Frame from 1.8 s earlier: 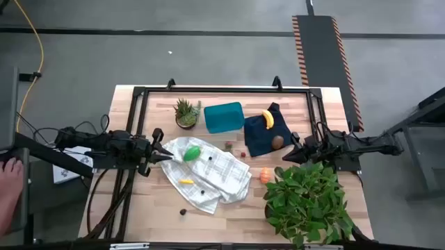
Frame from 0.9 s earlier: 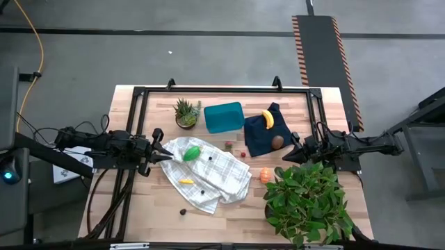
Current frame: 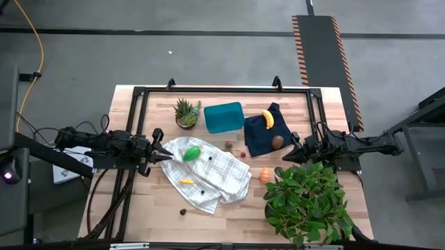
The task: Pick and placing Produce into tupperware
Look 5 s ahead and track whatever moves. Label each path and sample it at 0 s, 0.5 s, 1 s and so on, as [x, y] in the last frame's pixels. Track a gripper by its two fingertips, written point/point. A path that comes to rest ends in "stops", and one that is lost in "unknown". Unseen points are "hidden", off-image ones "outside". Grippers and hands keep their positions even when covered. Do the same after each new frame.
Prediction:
robot's left gripper: [173, 156]/[172, 159] [173, 156]/[172, 159] [173, 156]/[172, 159] [173, 156]/[172, 159] [173, 156]/[172, 159] [173, 156]/[172, 159] [174, 155]/[173, 157] [174, 155]/[173, 157] [172, 160]/[171, 160] [173, 157]/[172, 158] [171, 143]/[170, 143]
robot's right gripper: [282, 159]/[282, 159] [282, 159]/[282, 159] [282, 159]/[282, 159] [282, 159]/[282, 159] [284, 157]/[284, 157] [298, 122]/[298, 122] [328, 89]/[328, 89] [304, 85]/[304, 85] [296, 90]/[296, 90] [284, 98]/[284, 98] [287, 100]/[287, 100]

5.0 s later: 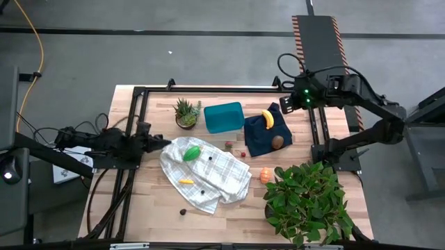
robot's left gripper: [170, 142]/[169, 142] [157, 131]/[156, 132] [158, 131]/[157, 132] [163, 136]/[163, 137] [164, 134]/[164, 135] [167, 135]/[167, 137] [172, 138]/[173, 139] stops
robot's right gripper: [287, 101]/[287, 101] [281, 103]/[281, 103] [277, 99]/[277, 99] [273, 111]/[278, 109] [269, 113]/[275, 111] [270, 116]/[275, 114] [268, 120]/[275, 117] [267, 116]/[275, 114] [264, 121]/[272, 118] [262, 123]/[270, 121] [262, 123]/[269, 121]

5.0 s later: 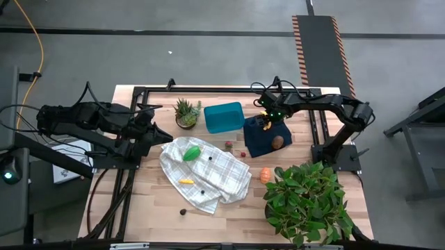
yellow banana: [267, 119] [267, 120] [267, 120] [264, 118] [258, 112] [253, 107] [249, 103] [247, 100] [239, 102] [231, 105] [226, 107]
robot's left gripper: [173, 138]/[173, 140] [173, 138]/[173, 140] [173, 138]/[173, 140] [173, 138]/[173, 140] [173, 138]/[173, 140] [172, 139]/[172, 140] [172, 137]/[173, 139] [180, 133]/[180, 134] [190, 137]/[191, 139] stops
robot's right gripper: [262, 123]/[269, 121] [263, 123]/[268, 122] [263, 124]/[268, 123] [261, 123]/[267, 122] [255, 114]/[260, 112] [249, 109]/[254, 107] [250, 108]/[255, 105] [241, 105]/[245, 102] [232, 106]/[236, 102] [226, 109]/[231, 106] [224, 110]/[229, 106]

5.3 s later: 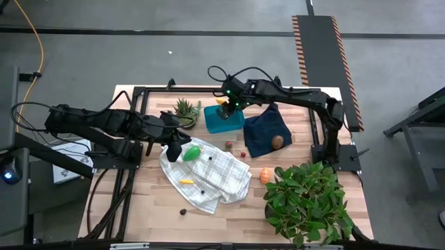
yellow banana: [224, 107] [224, 110] [225, 112] [225, 112] [225, 116] stops
robot's left gripper: [190, 138]/[191, 140] [190, 138]/[191, 140] [189, 138]/[190, 140] [189, 138]/[190, 140] [189, 138]/[190, 140] [189, 140]/[190, 142] [185, 141]/[186, 143] [185, 142]/[186, 143] [185, 142]/[186, 143] [184, 144]/[185, 146] [182, 152]/[182, 154]
robot's right gripper: [223, 110]/[228, 107] [223, 113]/[228, 110] [224, 116]/[228, 113] [224, 115]/[228, 112] [222, 116]/[228, 112] [221, 114]/[227, 110] [228, 104]/[234, 99] [251, 106]/[257, 100] [267, 115]/[274, 110] [277, 126]/[285, 122] [274, 131]/[282, 132]

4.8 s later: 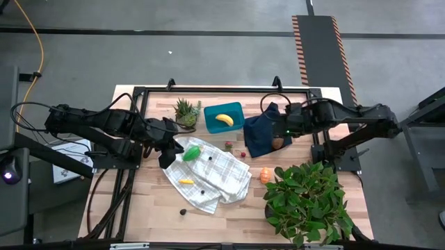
robot's right gripper: [278, 131]/[287, 130] [270, 131]/[279, 133] [265, 134]/[273, 136] [265, 134]/[278, 137] [265, 134]/[278, 136] [266, 134]/[279, 136] [268, 134]/[281, 136] [269, 139]/[282, 142] [271, 144]/[283, 148] [272, 140]/[283, 145] [268, 136]/[279, 141]

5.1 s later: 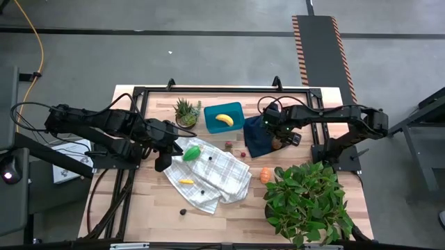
brown kiwi: [277, 142] [277, 142] [277, 142] [277, 142] [277, 142] [277, 142] [277, 142] [277, 142] [274, 139] [272, 134] [270, 128]
robot's right gripper: [268, 137]/[279, 141] [268, 138]/[279, 142] [272, 140]/[283, 144] [273, 135]/[284, 141] [272, 137]/[282, 143] [271, 139]/[281, 145] [271, 140]/[280, 145] [271, 140]/[280, 145] [268, 137]/[277, 141] [265, 133]/[274, 136] [263, 128]/[273, 130]

